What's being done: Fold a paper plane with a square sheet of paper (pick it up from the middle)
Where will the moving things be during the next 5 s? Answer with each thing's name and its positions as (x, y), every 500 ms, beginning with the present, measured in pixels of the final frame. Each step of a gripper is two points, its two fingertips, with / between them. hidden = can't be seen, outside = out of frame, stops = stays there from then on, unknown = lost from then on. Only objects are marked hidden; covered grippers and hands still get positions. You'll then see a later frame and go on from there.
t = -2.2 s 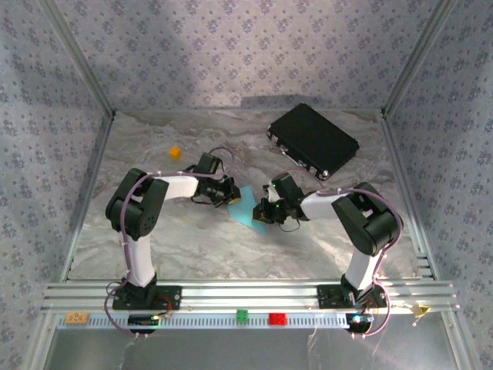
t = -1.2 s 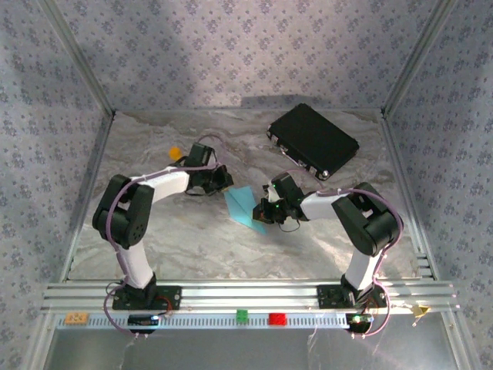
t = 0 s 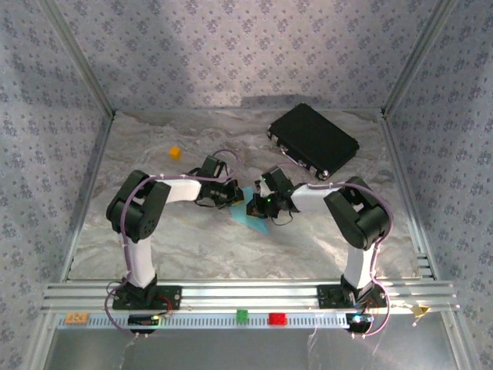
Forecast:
light blue folded paper: (248, 209) (248, 209) (248, 209) (248, 209) (248, 209) (248, 209) (248, 209) (249, 208) (252, 208) (259, 208) (270, 202)
robot's left gripper: (243, 200)/(243, 200) (243, 201)/(243, 201) (243, 201)/(243, 201) (243, 200)/(243, 200) (243, 200)/(243, 200) (243, 200)/(243, 200) (243, 200)/(243, 200) (241, 200)/(245, 198) (237, 193)/(244, 189) (231, 197)/(239, 194) (222, 203)/(232, 199)
robot's right gripper: (247, 214)/(247, 214) (259, 228)/(259, 228) (269, 235)/(270, 235) (266, 230)/(271, 232) (266, 231)/(271, 234) (262, 224)/(267, 227) (260, 220)/(263, 223) (262, 221)/(263, 222) (266, 220)/(267, 220) (272, 224)/(272, 224) (281, 222)/(281, 222)

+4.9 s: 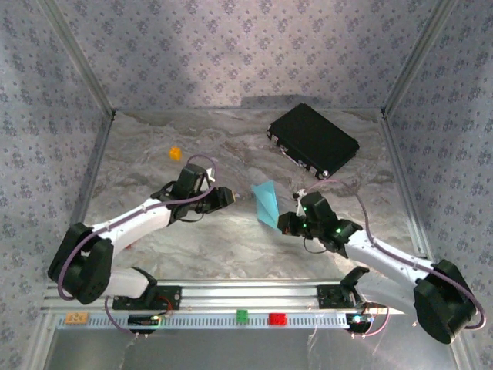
light blue folded paper: (267, 203) (280, 199) (297, 196) (293, 194) (290, 199) (276, 203) (262, 207) (249, 210) (249, 211) (248, 213) (253, 213)
robot's left gripper: (224, 203)/(233, 199) (221, 202)/(230, 198) (221, 204)/(231, 200) (210, 199)/(220, 194) (194, 185)/(204, 180) (178, 193)/(194, 185) (168, 201)/(185, 192) (179, 202)/(194, 193) (193, 203)/(204, 195) (198, 203)/(208, 197) (211, 205)/(215, 202)
robot's right gripper: (278, 222)/(278, 222) (287, 220)/(288, 220) (301, 218)/(301, 218) (300, 215)/(300, 215) (298, 216)/(298, 216) (278, 211)/(279, 211) (256, 225)/(259, 223) (246, 228)/(256, 223) (250, 220)/(252, 220) (248, 223)/(249, 223) (253, 224)/(254, 225)

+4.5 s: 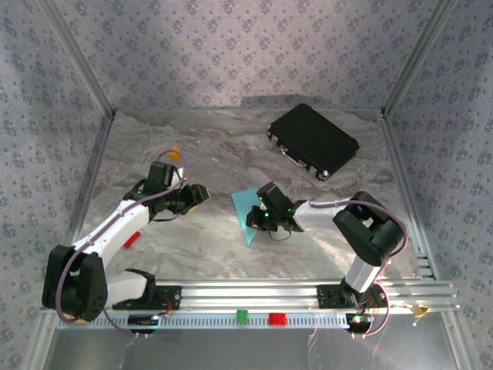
light blue folded paper: (248, 213) (253, 213) (258, 213) stops
robot's left gripper: (199, 203)/(208, 197) (212, 205)/(216, 202) (240, 205)/(240, 205) (255, 206)/(256, 206) (253, 209)/(253, 209) stops
robot's right gripper: (248, 222)/(249, 223) (253, 223)/(254, 224) (275, 208)/(277, 210) (279, 216)/(282, 218) (276, 217)/(280, 220) (272, 216)/(278, 221) (272, 213)/(277, 219) (269, 208)/(273, 213) (267, 205)/(271, 209) stops

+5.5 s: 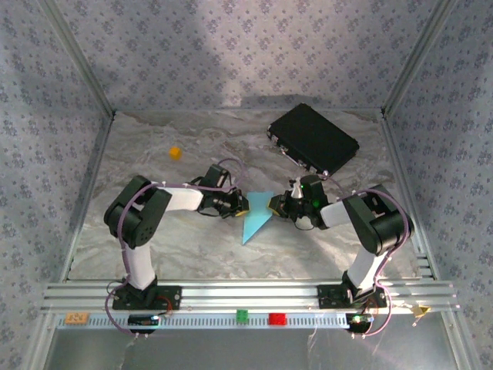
light blue folded paper: (257, 214) (260, 208) (263, 207) (261, 207) (261, 208) (261, 208) (261, 208) (261, 208) (261, 208) (261, 207) (267, 210)
robot's left gripper: (248, 211)/(249, 210) (245, 201)/(253, 199) (249, 219)/(259, 222) (247, 222)/(259, 228) (246, 222)/(256, 229) (247, 222)/(255, 228) (248, 223)/(252, 226) (249, 223)/(251, 224) (250, 227)/(250, 227) (255, 226)/(255, 226) (263, 227)/(263, 227)
robot's right gripper: (267, 205)/(268, 205) (270, 201)/(270, 201) (272, 203)/(272, 203) (267, 200)/(267, 201) (267, 201)/(267, 201) (267, 200)/(267, 201) (267, 201)/(267, 201) (267, 200)/(267, 201) (277, 193)/(280, 198) (282, 200)/(286, 205) (276, 201)/(279, 203)

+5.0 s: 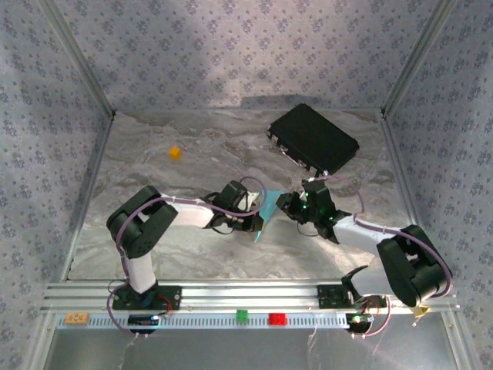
robot's right gripper: (277, 201)/(279, 203) (272, 205)/(274, 206) (268, 204)/(269, 205) (266, 203)/(267, 204) (265, 204)/(266, 205) stops

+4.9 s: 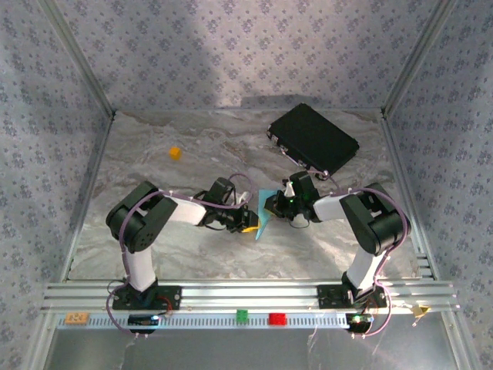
robot's left gripper: (258, 228)/(260, 226) (260, 228)/(261, 228) (260, 231)/(260, 231) (259, 233)/(259, 232) (259, 236)/(259, 236) (258, 239)/(258, 239) (255, 243)/(256, 243) (259, 223)/(260, 223) (268, 220)/(268, 219) (266, 228)/(266, 228) (264, 233)/(264, 233)

